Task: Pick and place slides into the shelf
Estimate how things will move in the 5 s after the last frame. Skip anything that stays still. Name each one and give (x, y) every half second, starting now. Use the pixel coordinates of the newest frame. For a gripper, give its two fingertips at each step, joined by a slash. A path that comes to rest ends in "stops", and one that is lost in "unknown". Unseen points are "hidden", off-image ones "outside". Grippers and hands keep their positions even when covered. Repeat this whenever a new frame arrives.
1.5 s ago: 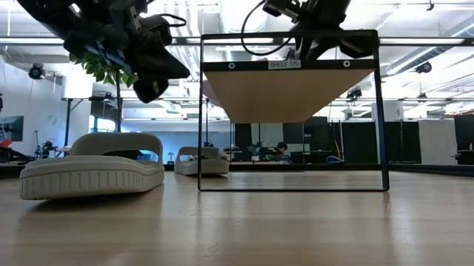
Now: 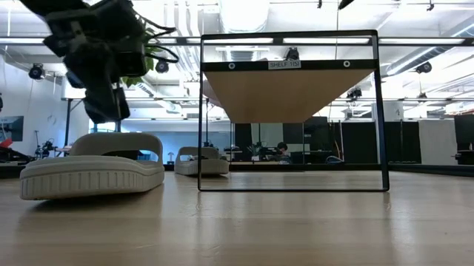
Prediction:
grey slide sandal: (93, 168) (93, 168) (93, 168) (88, 169) (84, 170) (71, 172) (66, 179) (67, 182) (64, 183) (59, 177) (87, 168)
robot's left gripper: (119, 114)/(115, 102) (122, 135)/(121, 119) (138, 135)/(137, 123) (127, 154)/(127, 141) (118, 127)/(117, 109) (94, 147)/(92, 129) (106, 140)/(100, 121) (61, 118)/(53, 92) (92, 111)/(84, 85) (71, 100)/(71, 100) (78, 84)/(78, 84)
robot's right gripper: outside/(341, 8) outside outside outside outside/(373, 4) outside/(377, 9) stops

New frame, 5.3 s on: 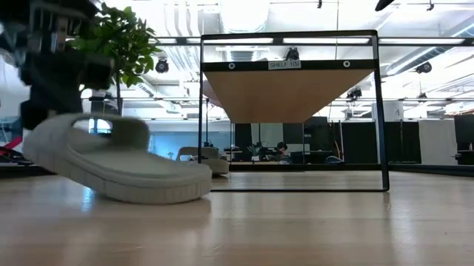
grey slide sandal: (117, 163) (114, 163) (144, 154) (196, 160) (231, 161) (241, 162) stops
robot's left gripper: (80, 111)/(80, 111) (78, 127)/(78, 127) (111, 125)/(111, 125) (163, 132)/(163, 132) (199, 134)/(203, 127) (200, 143)/(210, 124) (156, 128)/(168, 118) (172, 99)/(172, 99) (168, 123)/(168, 123) (178, 135)/(178, 135) (176, 139)/(176, 139)
robot's right gripper: outside/(379, 10) outside/(378, 9) outside/(375, 10) outside/(372, 11) outside/(372, 11) outside/(373, 12) outside/(374, 12) outside/(373, 12) outside/(372, 14) (341, 1)/(367, 19) (341, 1)/(367, 19)

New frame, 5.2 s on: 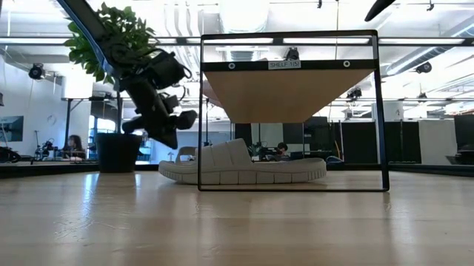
grey slide sandal: (201, 163) (201, 163) (202, 163) (203, 163) (204, 163) (205, 163) (205, 163) (206, 162) (208, 162) stops
green plant in black pot: (116, 87) (123, 86) (130, 83) (123, 87) (115, 90) (112, 91) stops
robot's left gripper: (173, 147)/(173, 147) (173, 154)/(173, 154) (177, 155)/(177, 155) (178, 137)/(178, 137) (174, 141)/(174, 141) (178, 139)/(179, 139) (180, 141)/(180, 141) (178, 159)/(178, 159) (179, 154)/(179, 154) (184, 151)/(184, 151) (183, 160)/(183, 160)
robot's right gripper: (341, 3)/(367, 20) (339, 5)/(365, 22) (336, 7)/(363, 23) (335, 6)/(362, 23) outside/(357, 17) outside/(358, 17) outside/(359, 19) stops

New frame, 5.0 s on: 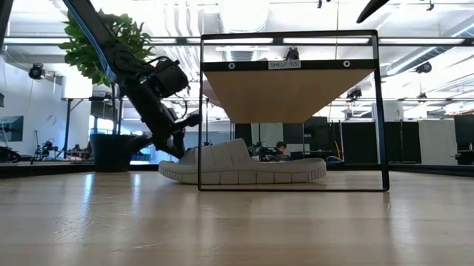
grey slide sandal: (212, 163) (216, 163) (216, 163) (218, 163) hidden hidden hidden hidden (249, 161) stops
robot's left gripper: (183, 160)/(183, 160) (181, 152)/(181, 152) (176, 136)/(176, 136) (189, 163)/(189, 163) (198, 147)/(198, 147) (168, 143)/(168, 143) (171, 162)/(171, 162) (173, 172)/(173, 172) (191, 164)/(191, 164) (184, 143)/(184, 143) (146, 126)/(146, 126)
robot's right gripper: (332, 4)/(359, 22) outside/(357, 20) outside/(357, 19) outside/(358, 19) (336, 3)/(361, 22) (336, 3)/(361, 22) (338, 2)/(364, 21) (335, 9)/(361, 27) (336, 19)/(362, 33) (338, 20)/(364, 34) (340, 18)/(366, 32)

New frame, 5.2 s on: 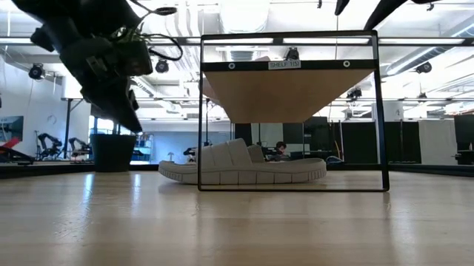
grey slide sandal: (241, 165) (247, 164) (277, 163) stops
grey slide sandal: (253, 161) (253, 161) (253, 161) (253, 161) (253, 161) (255, 161) (267, 161) stops
robot's left gripper: (140, 129)/(140, 129) (166, 171)/(166, 171) (199, 165)/(199, 165) (168, 145)/(168, 145) (187, 148)/(187, 148) (198, 168)/(198, 168) (204, 162)/(204, 162) (177, 132)/(177, 132) (175, 98)/(175, 98) (172, 110)/(172, 110) (172, 115)/(172, 115)
robot's right gripper: (341, 17)/(366, 31) (344, 13)/(369, 28) (341, 12)/(367, 27) outside/(379, 12) outside/(409, 10) outside/(410, 11) outside/(413, 13) (427, 9)/(465, 22) outside (435, 149)/(435, 149) (386, 153)/(387, 154)

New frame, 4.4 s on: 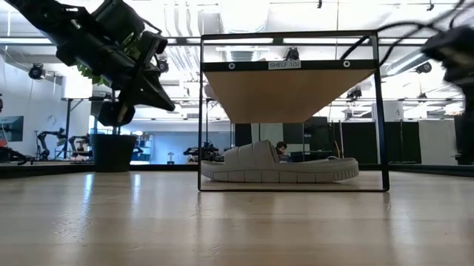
grey slide sandal: (277, 165) (277, 165) (277, 165) (276, 165) (265, 165) (264, 165) (265, 165) (274, 165) (283, 165) stops
black-framed wooden shelf: (290, 109) (290, 109) (290, 109) (288, 109) (278, 109) (277, 109) (278, 109) (281, 109) (284, 109) stops
robot's left gripper: (173, 107)/(173, 107) (172, 116)/(172, 116) (173, 115)/(173, 115) (173, 115)/(173, 115) (172, 114)/(172, 114) (137, 146)/(137, 146) (178, 179)/(178, 179) (194, 171)/(194, 171) (199, 173)/(199, 173) (190, 132)/(190, 132) (181, 115)/(181, 115)
robot's right gripper: (468, 149)/(468, 150) (384, 145)/(384, 145) (374, 159)/(374, 160) (361, 182)/(362, 182) (341, 174)/(341, 174) (361, 164)/(362, 164) (359, 152)/(359, 152) (355, 148)/(355, 148) (357, 149)/(357, 150) (363, 139)/(364, 140) (372, 149)/(372, 149)

